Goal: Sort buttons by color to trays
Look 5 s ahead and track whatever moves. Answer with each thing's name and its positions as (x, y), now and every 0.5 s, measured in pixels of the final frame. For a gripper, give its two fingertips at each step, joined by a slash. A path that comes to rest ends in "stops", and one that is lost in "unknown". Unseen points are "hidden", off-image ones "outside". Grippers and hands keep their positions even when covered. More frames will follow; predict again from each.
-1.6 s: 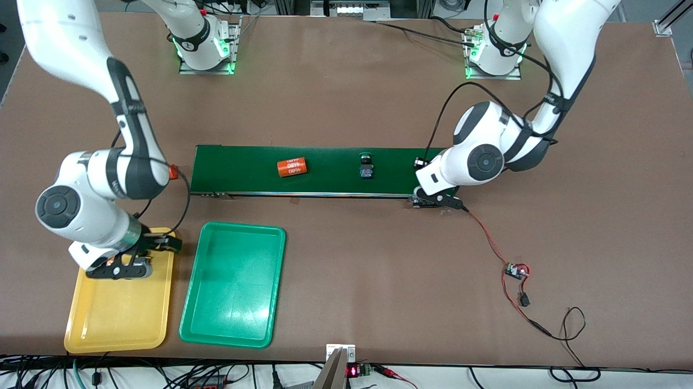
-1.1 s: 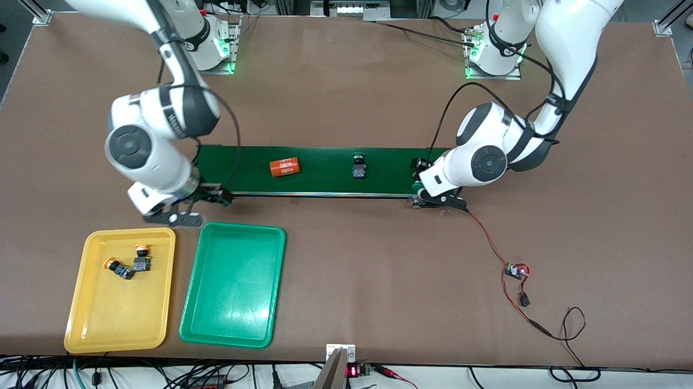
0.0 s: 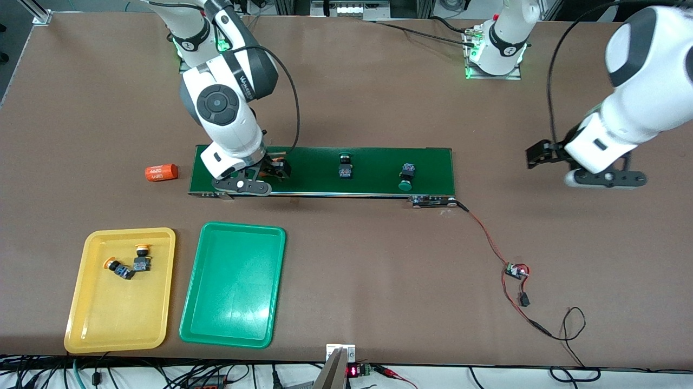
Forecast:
orange cylinder: hidden hidden hidden (254, 166) (247, 166) (242, 166) hidden hidden hidden (219, 165) (213, 165)
green push button with black body: (345, 166) (340, 166) (334, 165) (327, 165) (322, 165) (316, 165) (298, 173) (269, 187) (237, 217) (204, 253) (209, 266)
green push button with black body: (406, 176) (400, 176) (394, 176) (389, 176) (383, 176) (377, 176) (371, 176) (365, 176) (359, 176) (353, 176) (347, 176)
robot's left gripper: (530, 165)/(568, 167) (564, 140)/(610, 141) (564, 139)/(609, 140) (563, 139)/(608, 140) (563, 137)/(609, 138) stops
robot's right gripper: (247, 174)/(279, 179) (255, 171)/(287, 175) (279, 166)/(310, 170) (287, 166)/(317, 170) (296, 166)/(325, 170) (296, 166)/(324, 171) (300, 170)/(317, 172) (279, 188)/(293, 189) (208, 225)/(223, 225) (192, 258)/(206, 258) (202, 271)/(215, 271)

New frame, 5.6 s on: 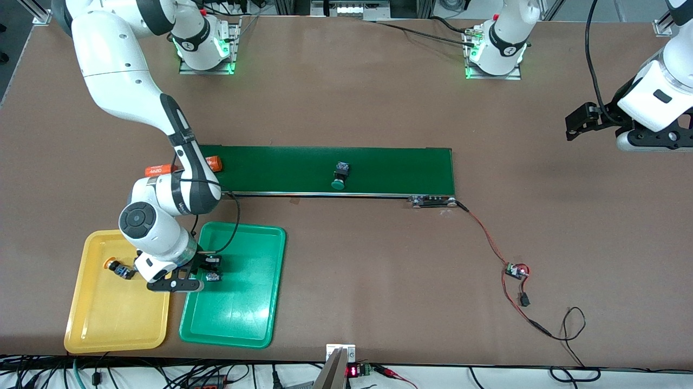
orange cylinder: (207, 164) (201, 164) hidden hidden (170, 197) (174, 212) stops
green push button with black body: (340, 176) (334, 175) (328, 175) (322, 175) (315, 175) (310, 175) (303, 175) (298, 175) hidden hidden (235, 241)
robot's right gripper: (195, 272)/(217, 272) (191, 271)/(222, 271) (199, 242)/(230, 244) (223, 203)/(254, 209) (237, 190)/(268, 198) (261, 178)/(292, 184) (274, 173)/(305, 176) (277, 176)/(306, 179) (282, 181)/(302, 183) (274, 193)/(285, 194) (233, 237)/(245, 238)

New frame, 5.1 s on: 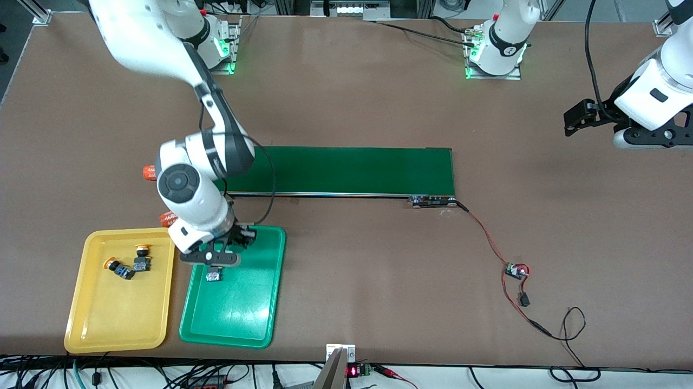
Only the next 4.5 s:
green push button with black body: (235, 241) (250, 257) stops
robot's right gripper: (233, 245)/(244, 246) (247, 266)/(257, 267) (240, 267)/(259, 268) (203, 235)/(238, 236) (126, 178)/(167, 177) (32, 117)/(78, 120) (51, 115)/(94, 116) (50, 113)/(93, 114) stops

